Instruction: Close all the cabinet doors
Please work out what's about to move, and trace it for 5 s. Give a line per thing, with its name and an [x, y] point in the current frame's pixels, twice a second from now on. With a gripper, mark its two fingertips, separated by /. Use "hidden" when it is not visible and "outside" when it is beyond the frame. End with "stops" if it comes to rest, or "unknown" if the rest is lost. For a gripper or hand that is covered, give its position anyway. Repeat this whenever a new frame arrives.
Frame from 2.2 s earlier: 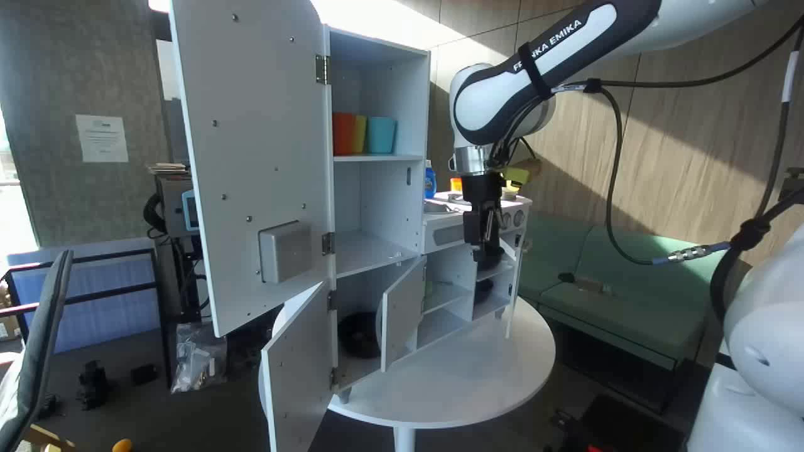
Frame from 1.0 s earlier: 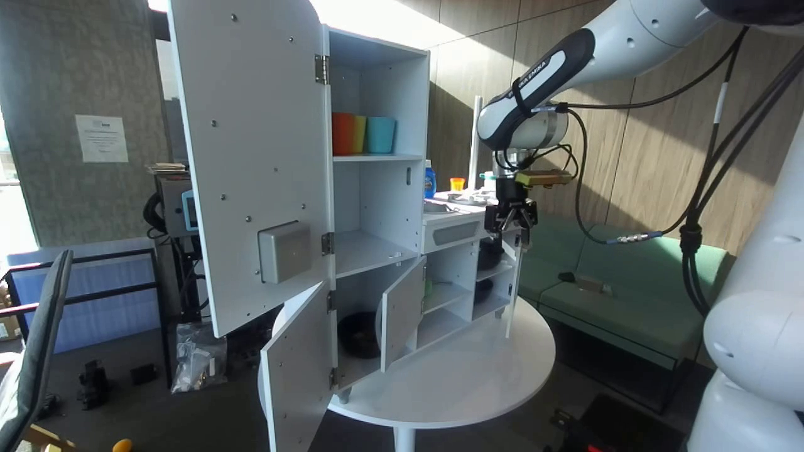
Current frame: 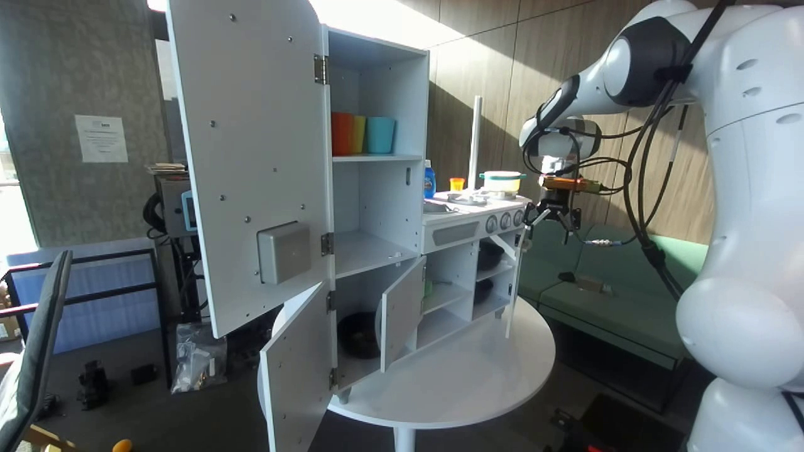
white oven door with window: [515, 281] [509, 279] [503, 277] [499, 275] [499, 275] [499, 275] hidden hidden hidden [499, 275] [499, 275]
gripper: [565, 243]/[534, 239] [554, 256]/[523, 251] [537, 256]/[507, 248] [562, 234]/[530, 233] [581, 255]/[553, 260] [581, 308]/[565, 327] [508, 337]/[504, 372] [414, 376]/[405, 438] [393, 376]/[377, 441] [359, 319]/[327, 365] [360, 236]/[324, 258]

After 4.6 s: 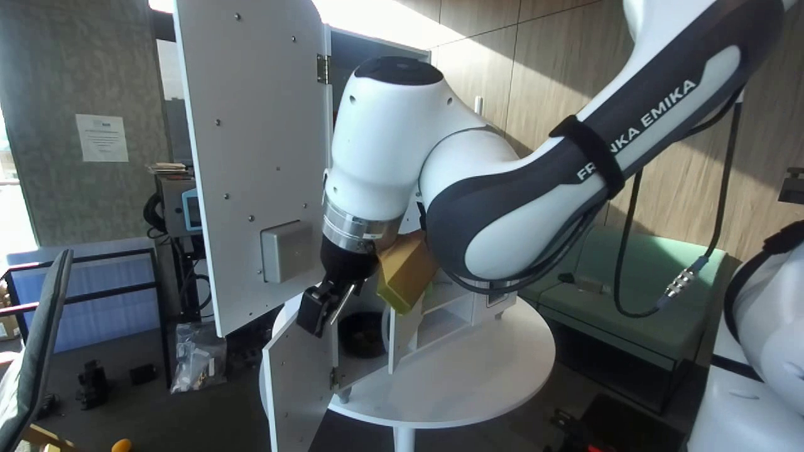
small white cabinet door: [406, 313] [406, 313] [406, 313] [406, 313] [406, 313] [408, 313] [422, 313] [456, 308] [469, 294] stops
gripper: [352, 296]/[318, 335] [364, 233]/[328, 254] [383, 244]/[348, 264] [404, 259]/[370, 276] [407, 269]/[374, 286] [424, 258]/[394, 280] [447, 253]/[419, 277] [472, 248]/[444, 271] [492, 243]/[464, 263] stops

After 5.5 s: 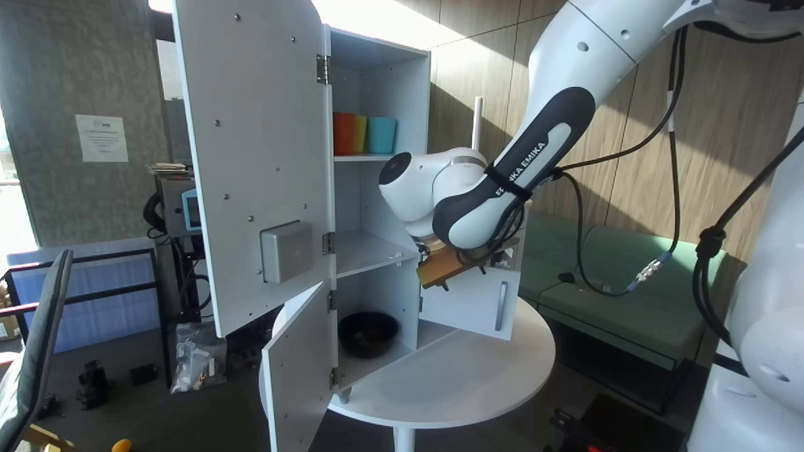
small white cabinet door: [469, 296] [466, 292] [464, 287] [460, 283] [448, 279] [448, 279] [448, 279] hidden [448, 279] stops
gripper: [481, 270]/[448, 285] [480, 285]/[450, 303] [477, 280]/[452, 299] [467, 277]/[444, 295] [459, 269]/[437, 285] [465, 270]/[442, 289] [475, 306]/[452, 336] [440, 334]/[406, 366] [388, 313]/[342, 332] [351, 294]/[297, 300] [333, 301]/[279, 304]

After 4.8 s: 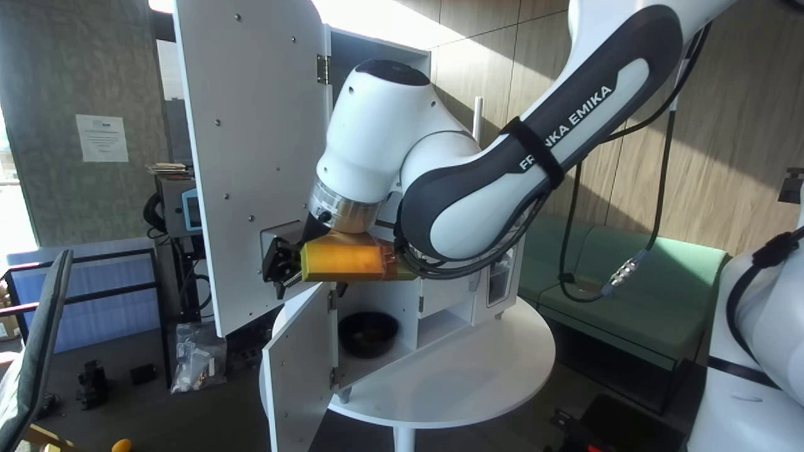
white toy freezer door: [299, 373] [299, 373] [305, 374] [323, 371] [349, 359] [375, 347] [390, 339] [389, 337] [387, 334] [382, 330] [378, 326]
gripper: [336, 292]/[281, 294] [332, 314]/[279, 318] [342, 324]/[292, 329] [372, 314]/[327, 322] [418, 313]/[377, 330] [440, 281]/[403, 301] [462, 273]/[426, 293] [467, 292]/[434, 315] [443, 285]/[412, 301] [430, 282]/[400, 295] [414, 277]/[383, 289]

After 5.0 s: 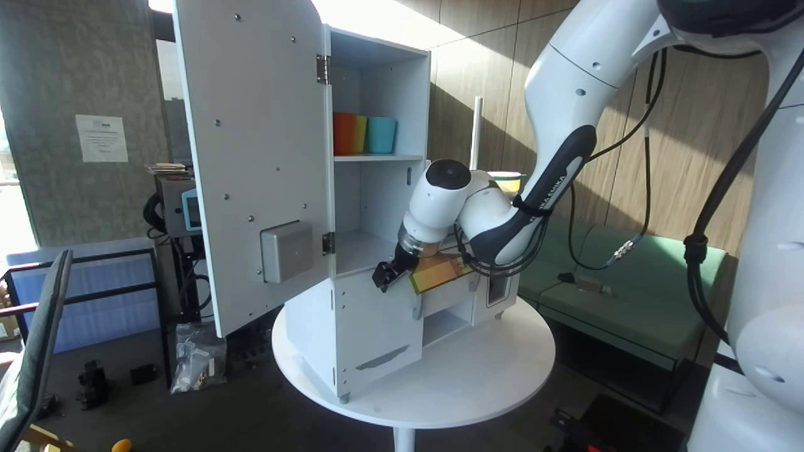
gripper: [414, 277]/[383, 289] [432, 276]/[399, 290] [469, 263]/[434, 285] [470, 247]/[430, 274] [439, 258]/[389, 292] [417, 257]/[363, 292] [398, 265]/[341, 302] [314, 224]/[236, 248] [245, 199]/[148, 207] [230, 175]/[135, 173] [240, 174]/[160, 172]

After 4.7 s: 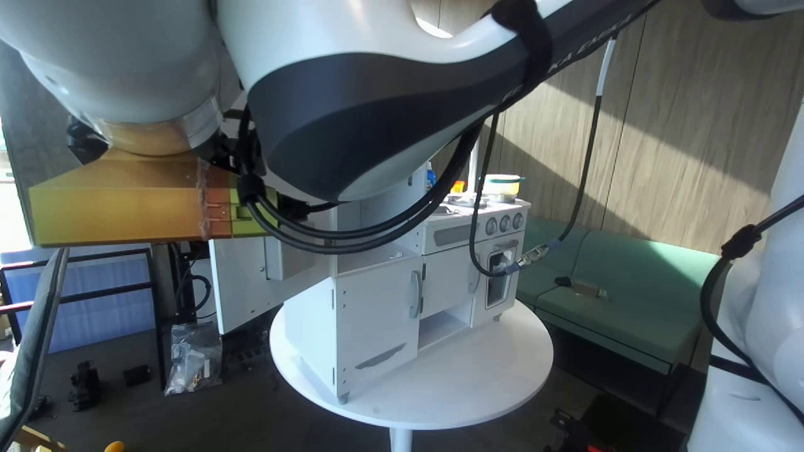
tall white toy fridge door: [258, 152] [258, 152] [263, 153] [270, 154] [291, 156] [313, 158] [336, 157] [359, 155] [376, 152] [389, 149] [397, 146]
gripper: [232, 174]/[143, 172] [250, 170]/[176, 168] [273, 163]/[205, 162] [284, 165]/[215, 168] [320, 153]/[247, 161] [361, 138]/[291, 146] [405, 139]/[337, 145] [436, 141]/[371, 144] [466, 145]/[404, 146] [491, 148]/[433, 147] [503, 149]/[450, 146]

